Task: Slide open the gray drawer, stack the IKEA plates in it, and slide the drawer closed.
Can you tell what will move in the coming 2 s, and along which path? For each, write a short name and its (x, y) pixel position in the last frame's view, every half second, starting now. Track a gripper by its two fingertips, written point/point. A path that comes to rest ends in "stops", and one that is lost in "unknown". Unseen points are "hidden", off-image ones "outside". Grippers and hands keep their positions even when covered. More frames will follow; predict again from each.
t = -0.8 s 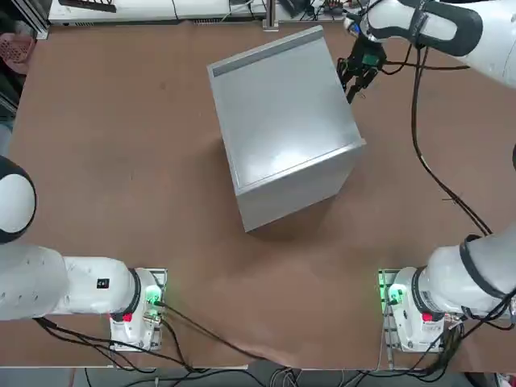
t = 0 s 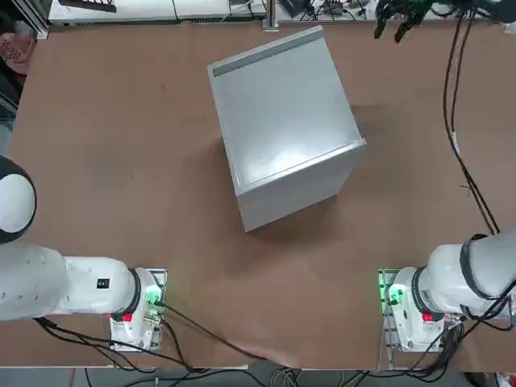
right gripper: (377, 38)/(397, 42) (409, 21)/(437, 23) (423, 21)/(452, 23) (437, 22)/(467, 24) (443, 22)/(475, 24)

